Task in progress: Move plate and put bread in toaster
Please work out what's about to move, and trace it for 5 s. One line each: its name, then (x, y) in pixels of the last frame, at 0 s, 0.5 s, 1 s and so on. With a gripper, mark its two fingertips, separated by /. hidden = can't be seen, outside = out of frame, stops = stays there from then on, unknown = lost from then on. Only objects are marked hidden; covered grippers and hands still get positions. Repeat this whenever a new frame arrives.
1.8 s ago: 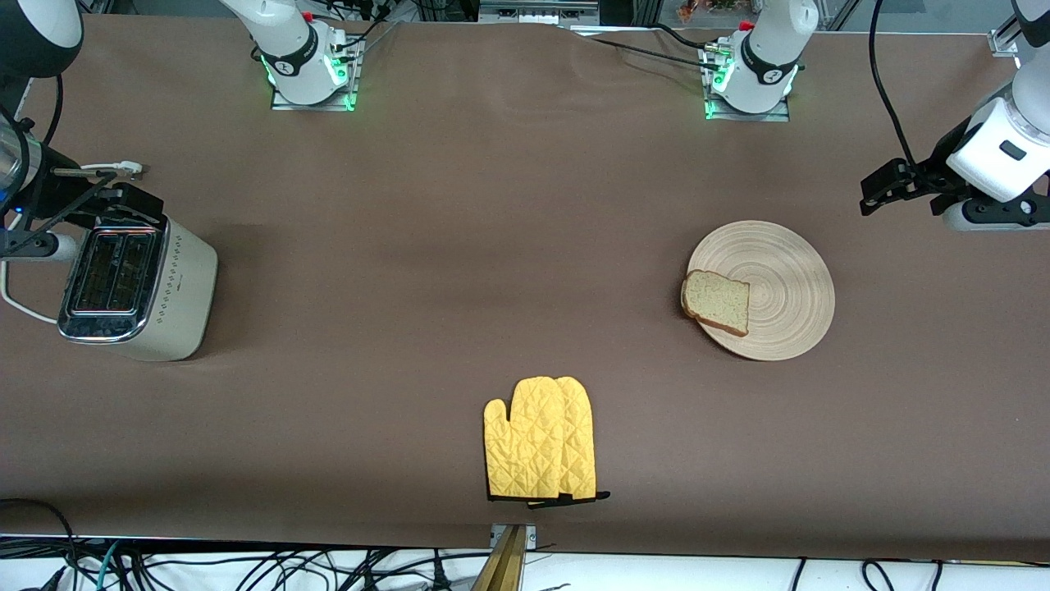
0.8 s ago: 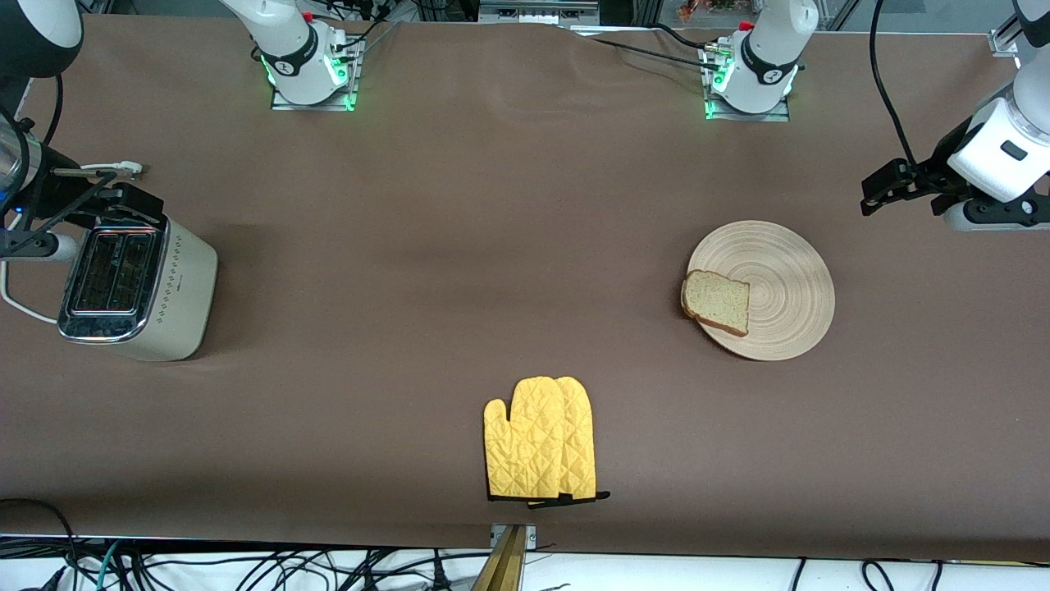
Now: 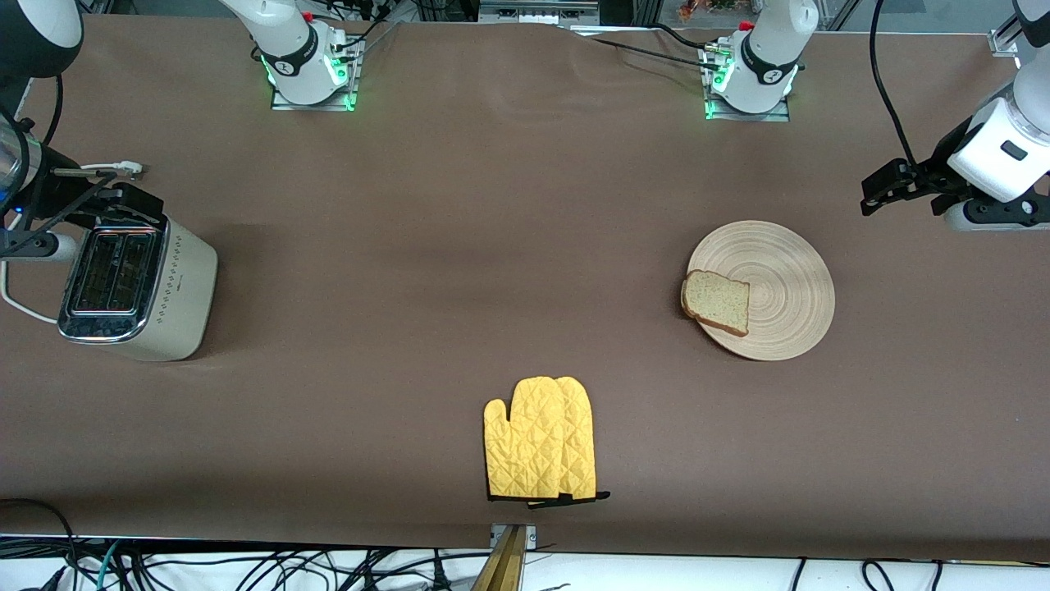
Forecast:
round wooden plate: (760, 291) (760, 291) (760, 291) (760, 291) (760, 291) (760, 291) (760, 290) (760, 289) (718, 287) (640, 283) (561, 279)
slice of bread: (715, 302) (715, 302) (715, 302) (715, 302) (715, 302) (715, 302) (716, 302) (718, 302) (678, 298) (599, 290) (520, 281)
robot's left gripper: (866, 209)/(930, 208) (866, 209)/(930, 208) (864, 210)/(928, 209) (875, 223)/(933, 229) (899, 253)/(928, 260) (873, 275)/(882, 284) (844, 287)/(848, 298) (822, 290)/(823, 294) (802, 285)/(803, 286) (694, 280)/(694, 282) (612, 290)/(613, 291)
robot's right gripper: (97, 224)/(162, 225) (97, 224)/(162, 225) (97, 224)/(162, 225) (97, 224)/(162, 225) (97, 224)/(162, 225) (97, 224)/(162, 225) (97, 224)/(162, 226) (97, 224)/(162, 226) (107, 231)/(170, 232) (119, 238)/(181, 239) (141, 248)/(199, 248)

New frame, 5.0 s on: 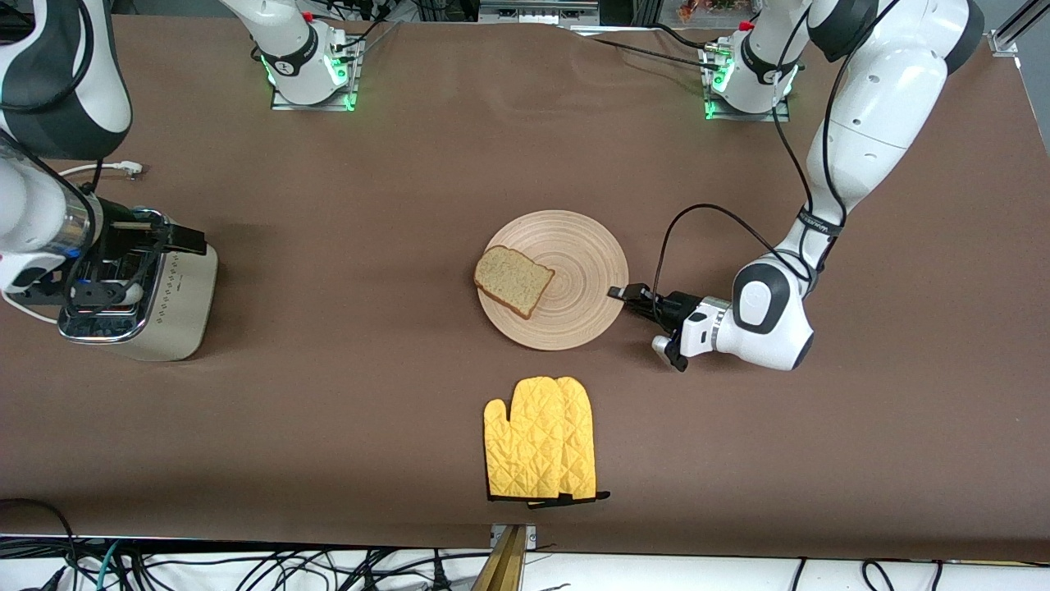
slice of bread: (514, 281) (514, 282) (515, 284) (515, 284) (515, 284) (516, 284) (517, 284) (515, 284) (514, 284) (516, 286) (488, 285)
robot's left gripper: (611, 290)/(612, 292) (616, 293)/(622, 300) (694, 293)/(708, 314) (785, 296)/(816, 329) (849, 246)/(909, 279) (873, 242)/(942, 253) (865, 213)/(932, 222) stops
robot's right gripper: (145, 249)/(203, 249) (224, 273)/(273, 270) (364, 303)/(407, 309) (445, 312)/(484, 321) (465, 297)/(504, 304) (463, 274)/(503, 280) (459, 265)/(499, 271) (468, 262)/(492, 266) (480, 264)/(485, 265) (483, 266)/(485, 267) (473, 265)/(474, 265)

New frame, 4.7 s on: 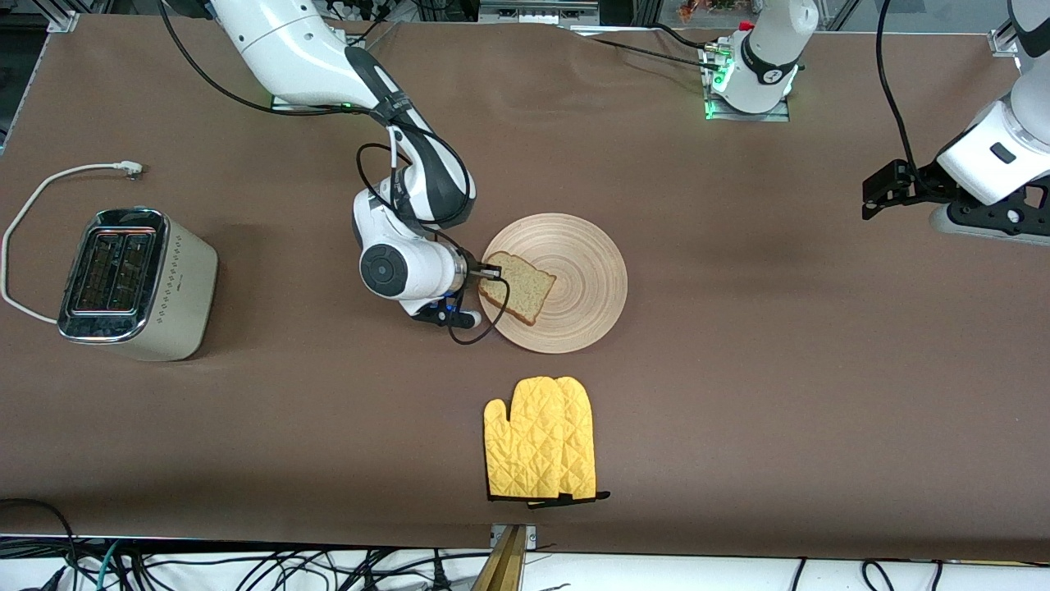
slice of bread: (517, 287) (475, 284) (377, 265) (249, 242) (135, 229) (87, 235) hidden hidden hidden (97, 275) (105, 276)
robot's right gripper: (485, 269)/(486, 269) (452, 262)/(454, 262) (349, 238)/(351, 238) (198, 226)/(200, 226) (70, 193)/(73, 193) (32, 212)/(35, 211) (54, 245)/(57, 245) (40, 255)/(42, 254) (36, 265)/(39, 265) (45, 273)/(48, 273) (37, 260)/(40, 260)

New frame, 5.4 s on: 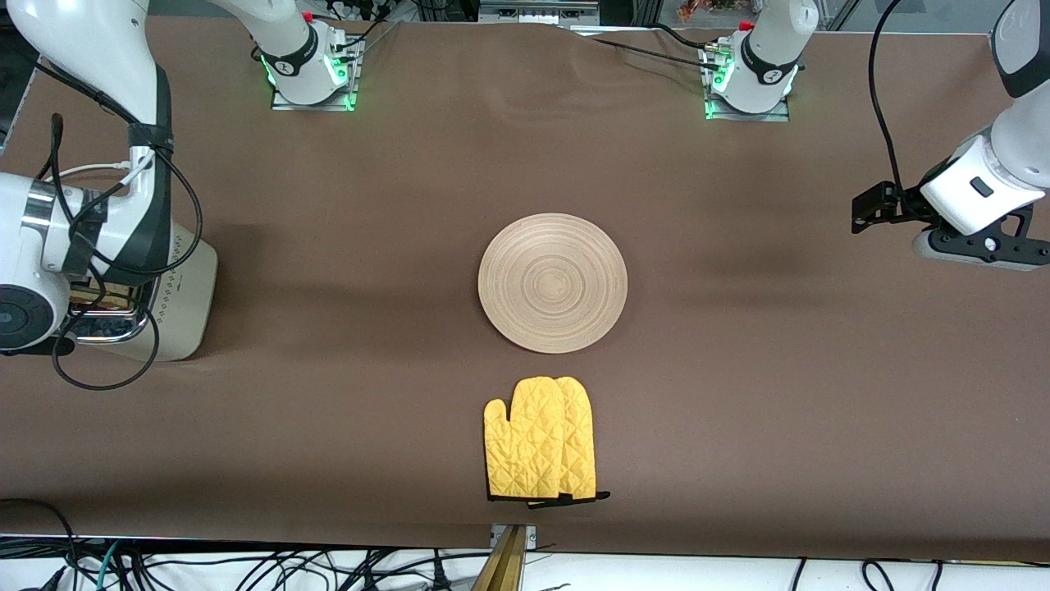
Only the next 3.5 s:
robot's right gripper: (35, 261)/(38, 261) (73, 271)/(75, 272) (80, 272)/(101, 277) (56, 277)/(128, 288) (128, 284)/(191, 285) (153, 288)/(216, 278) (115, 236)/(180, 226) (134, 228)/(197, 221)

